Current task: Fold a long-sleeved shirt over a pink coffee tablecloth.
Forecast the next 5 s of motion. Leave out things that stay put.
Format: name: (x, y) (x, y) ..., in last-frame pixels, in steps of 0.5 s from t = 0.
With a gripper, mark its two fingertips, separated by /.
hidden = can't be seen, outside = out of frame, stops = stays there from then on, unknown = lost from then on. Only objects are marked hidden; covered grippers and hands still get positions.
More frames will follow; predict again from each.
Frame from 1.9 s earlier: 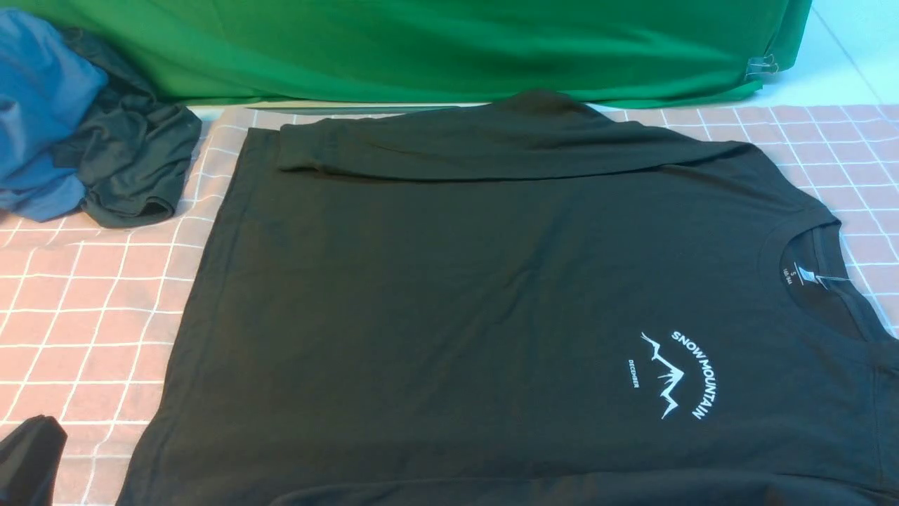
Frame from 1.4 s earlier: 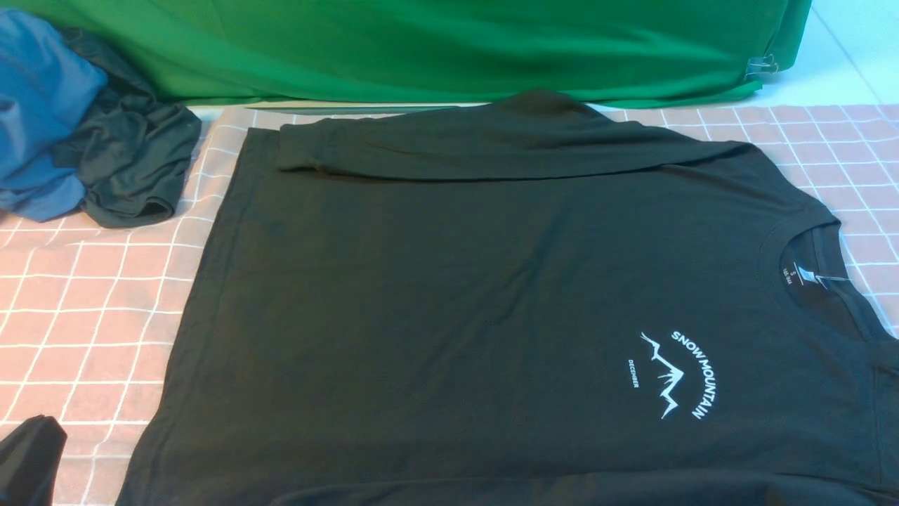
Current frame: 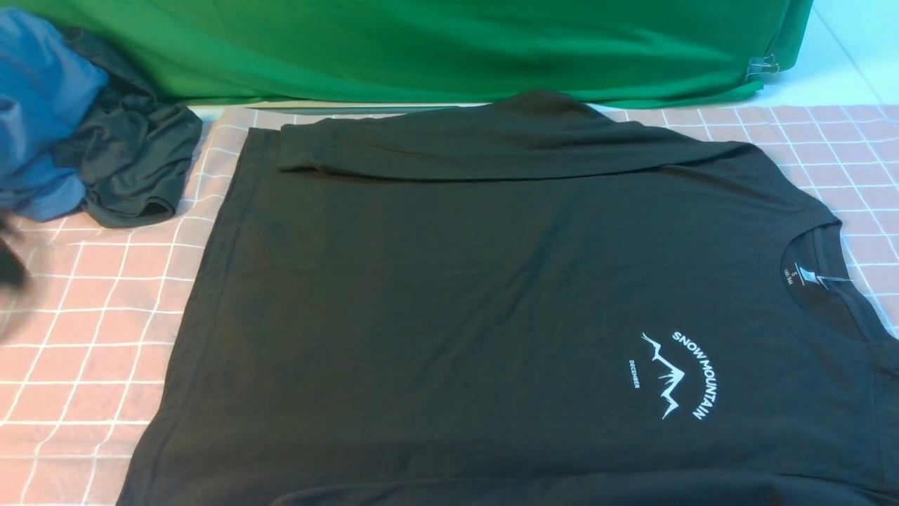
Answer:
dark long-sleeved shirt: (508, 326) (508, 326) (508, 326) (508, 326) (508, 326) (508, 326) (508, 326) (506, 322) (502, 316) (497, 310) (489, 298)
robot's left gripper: outside (170, 435)/(172, 434) outside outside outside outside outside (225, 318)/(232, 318) (211, 265)/(217, 264) (228, 224)/(233, 224) (232, 197)/(237, 197)
robot's right gripper: outside outside (756, 338)/(760, 337) (723, 326)/(728, 324) (723, 325)/(727, 323) stops

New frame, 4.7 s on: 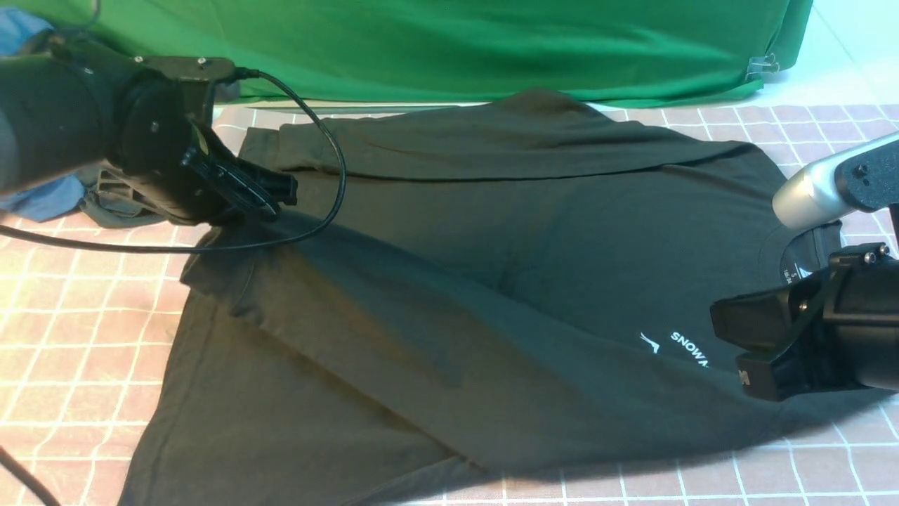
robot's left gripper: (230, 212)/(235, 213) (233, 191)/(238, 191) (225, 176)/(258, 177) (386, 315)/(388, 315) (473, 406)/(509, 409) (486, 448)/(544, 451) (501, 375)/(555, 379) (509, 421)/(564, 420) (518, 408)/(568, 409) (580, 462)/(583, 463) (570, 504)/outside
robot's right gripper: (721, 317)/(725, 316) (721, 318)/(725, 316) (722, 321)/(726, 319) (803, 367)/(808, 366) (819, 355)/(823, 354) (809, 342)/(813, 341) (805, 338)/(809, 336) (804, 337)/(808, 336) (803, 334)/(807, 332) (803, 335)/(808, 334) (800, 343)/(805, 342)

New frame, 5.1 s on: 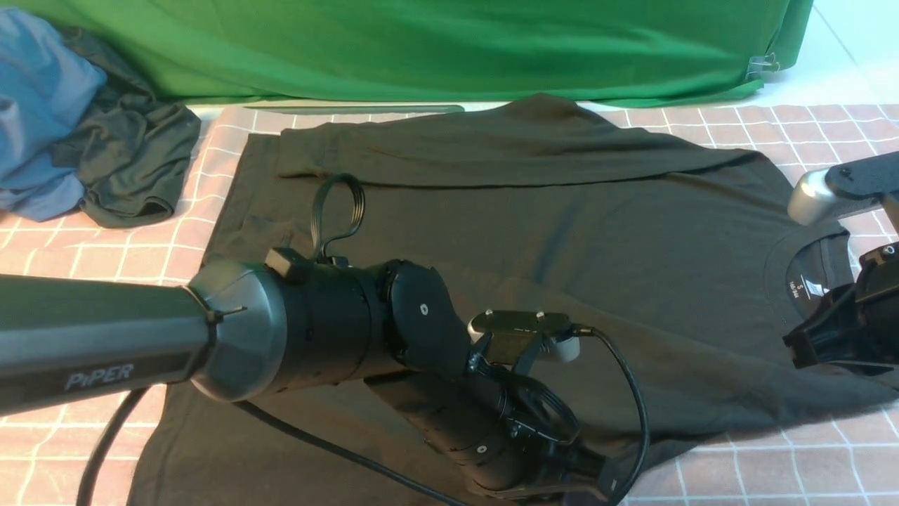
robot's left gripper: outside (551, 469)/(619, 481) (588, 451)/(601, 452) (613, 500)/(616, 501) outside outside (329, 152)/(330, 151) (272, 130)/(305, 117) (277, 153)/(316, 142) (296, 156)/(299, 155) (273, 118)/(278, 117)
robot's right gripper: (799, 346)/(803, 344) (798, 347)/(803, 345) (794, 337)/(801, 335) (805, 375)/(813, 371) (796, 402)/(822, 392) stops

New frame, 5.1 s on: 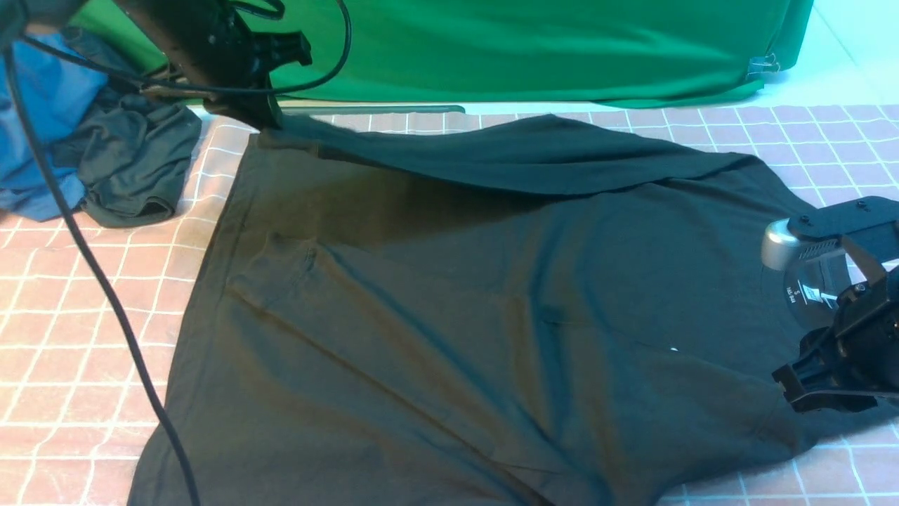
robot's left gripper: (272, 122)/(276, 121) (264, 160)/(269, 159) (246, 266)/(251, 265) (230, 297)/(261, 290) (370, 141)/(409, 125) (452, 166)/(493, 148) (469, 170)/(506, 152) (471, 153)/(499, 143) (435, 95)/(453, 93) (381, 25)/(403, 25) outside
robot's right gripper: (790, 398)/(817, 390) (784, 386)/(812, 377) (781, 379)/(809, 370) (779, 354)/(807, 345) (873, 201)/outside (885, 220)/(890, 220) (881, 214)/(888, 215) (880, 210)/(889, 210) (858, 148)/(870, 148) (733, 140)/(774, 149) (701, 165)/(725, 173)

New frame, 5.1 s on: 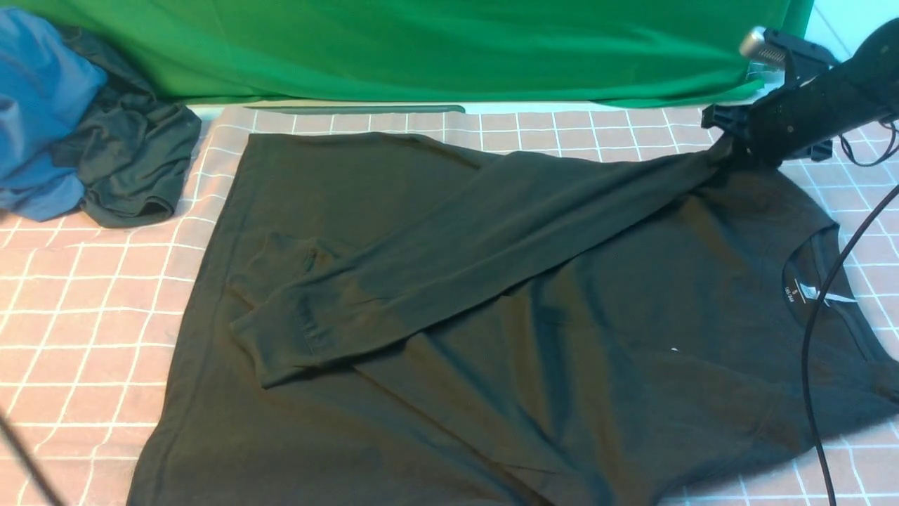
dark long-sleeved shirt: (493, 325) (496, 312) (496, 315) (496, 315) (496, 315) (496, 315) (501, 319) (511, 326) stops
robot's left gripper: outside (253, 27)/(255, 27) (244, 15)/(246, 15) (270, 246)/(272, 246) (266, 405)/(267, 405) (251, 423)/(252, 422) (249, 421)/(251, 420) (190, 485)/(192, 485) outside outside outside
robot's right gripper: (711, 157)/(721, 160) (740, 124)/(744, 125) (770, 85)/(804, 92) (836, 266)/(846, 268) (770, 429)/(816, 436) (781, 416)/(794, 417) (827, 447)/(832, 447) (833, 460)/(867, 458) (822, 463)/(881, 460) (811, 461)/(868, 460) (807, 468)/(864, 466)

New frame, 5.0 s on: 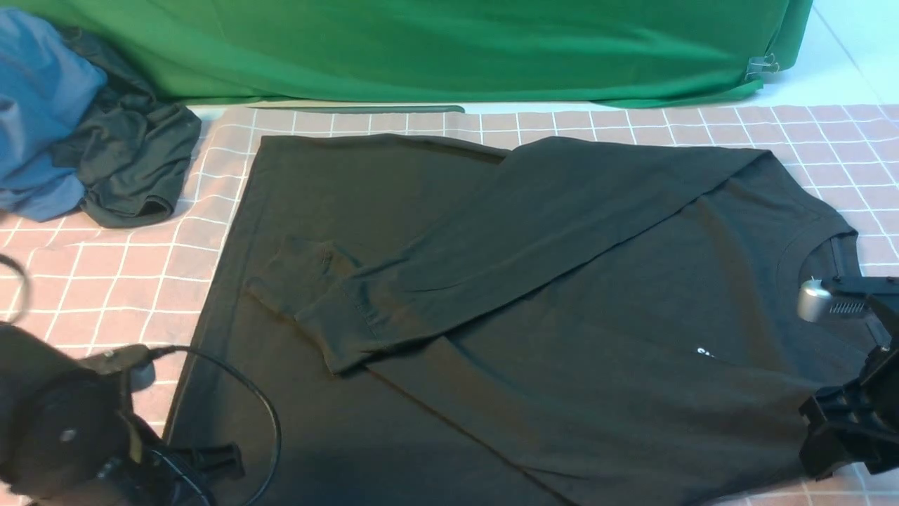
dark long-sleeved shirt: (511, 326) (511, 326) (511, 326) (515, 323) (527, 285) (534, 243) (537, 229) (539, 226) (538, 224) (535, 219) (528, 208)
robot's left gripper: outside outside/(152, 504) (148, 502)/(155, 500) (162, 494)/(169, 492) (204, 330)/(210, 327) (222, 153)/(226, 149) (269, 144)/(272, 141) (268, 141)/(271, 138) (268, 145)/(272, 142) (260, 111)/(263, 108) (263, 113)/(266, 110)
robot's right gripper: (807, 468)/(864, 466) (767, 480)/(820, 470) (717, 504)/(748, 458) (720, 497)/(734, 473) (728, 399)/(733, 393) (731, 238)/(736, 235) (675, 185)/(694, 176) (599, 219)/(629, 200) (581, 214)/(592, 206) (588, 140)/(593, 137) (579, 120)/(591, 112)

